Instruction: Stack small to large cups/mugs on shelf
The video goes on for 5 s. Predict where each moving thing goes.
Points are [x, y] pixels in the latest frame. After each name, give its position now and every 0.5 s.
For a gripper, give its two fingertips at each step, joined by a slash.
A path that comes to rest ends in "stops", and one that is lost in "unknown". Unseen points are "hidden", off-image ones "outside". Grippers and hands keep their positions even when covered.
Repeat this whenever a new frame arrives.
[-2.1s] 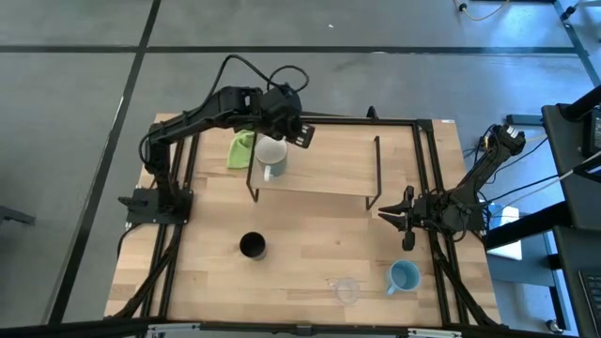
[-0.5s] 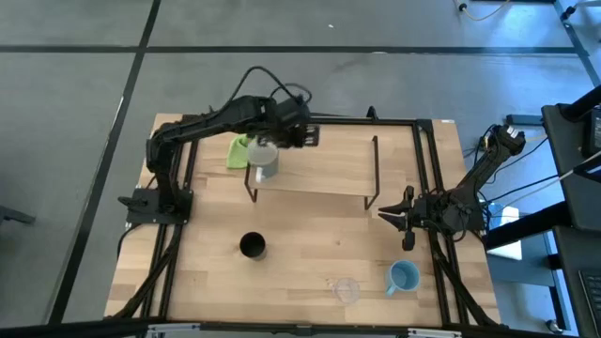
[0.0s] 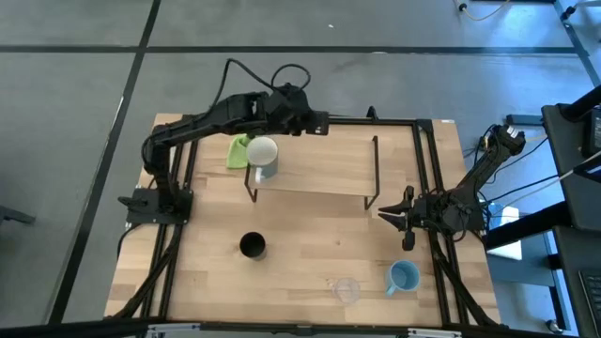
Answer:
robot's left gripper: [317, 121]/[321, 121] [271, 108]/[276, 108] [272, 113]/[277, 113] [276, 112]/[280, 112] [276, 112]/[280, 112] [279, 117]/[283, 117] [307, 126]/[308, 129] [281, 141]/[277, 148] [194, 211]/[186, 216] [175, 225]/[165, 227] [162, 226]/[154, 225]

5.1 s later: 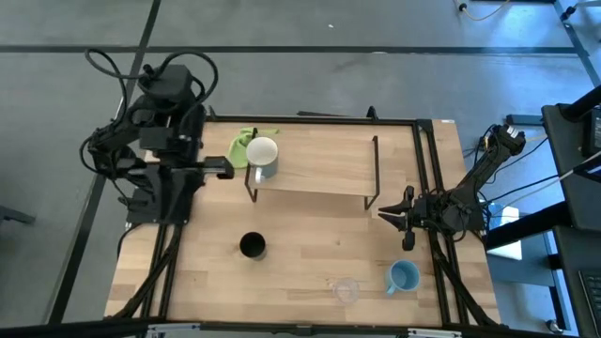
robot's left gripper: [168, 220]/[160, 220] [191, 215]/[187, 215] [256, 156]/[254, 159] [288, 128]/[287, 131] [303, 120]/[303, 123] [316, 113]/[316, 116] [315, 97]/[316, 100] [308, 87]/[309, 90] [240, 95]/[242, 97] [242, 117]/[244, 119] [243, 128]/[245, 129]

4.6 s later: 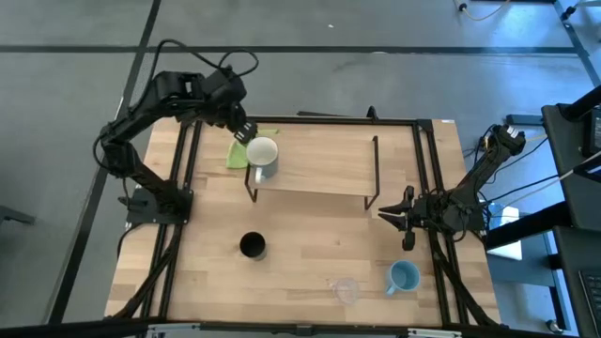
robot's left gripper: [243, 119]/[245, 120] [244, 129]/[245, 130] [248, 138]/[249, 140] [244, 130]/[248, 135] [243, 135]/[248, 142] [246, 137]/[252, 144] [249, 138]/[255, 144] [255, 143]/[260, 149] stops

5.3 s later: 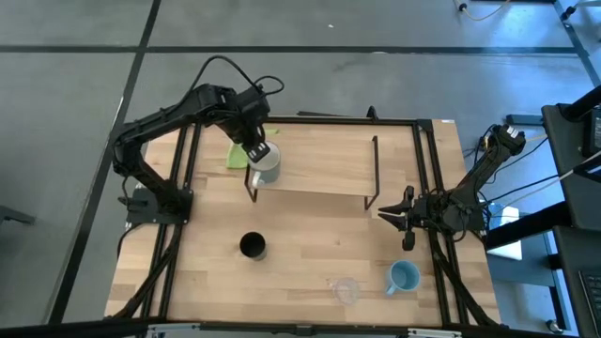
gray and white mug: [265, 163] [265, 163] [272, 160] [281, 157] [292, 159] [295, 153] [293, 150] [293, 152] stops
robot's left gripper: [255, 143]/[258, 146] [257, 144]/[259, 146] [263, 143]/[264, 144] [276, 141]/[277, 142] [288, 144]/[289, 144] [284, 137]/[285, 138] [281, 135]/[282, 136] [283, 136]/[284, 136] [285, 139]/[285, 139] stops

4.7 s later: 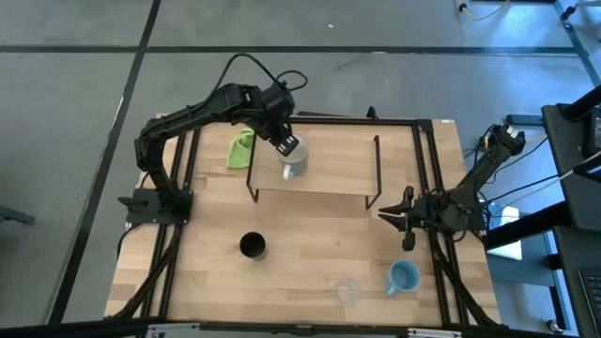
robot's left gripper: [284, 139]/[285, 139] [285, 141]/[286, 142] [285, 139]/[287, 141] [273, 138]/[275, 140] [273, 171]/[273, 171] [282, 175]/[282, 175] [287, 177]/[287, 177] [280, 178]/[280, 178] [250, 184]/[253, 189] [235, 219]/[241, 227] [240, 227]/[247, 234]

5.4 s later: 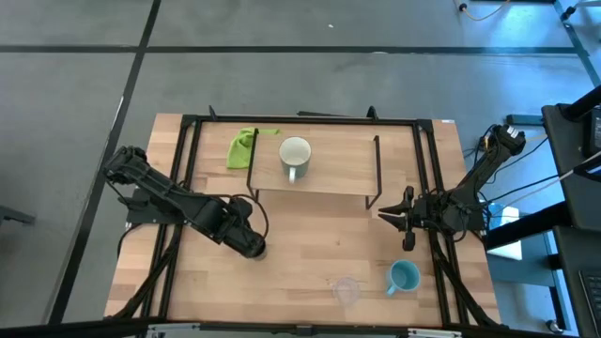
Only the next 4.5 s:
black cup: [253, 246] [253, 246] [253, 246] [253, 246] [253, 246] [254, 246] [256, 232] [260, 189] [260, 157] [259, 154]
robot's left gripper: [236, 231]/[244, 236] [237, 233]/[245, 238] [242, 235]/[249, 241] [239, 236]/[246, 241] [243, 237]/[247, 240] [245, 236]/[247, 238] [246, 231]/[246, 231] [249, 174]/[249, 174] [249, 145]/[249, 145] [249, 142]/[249, 142]

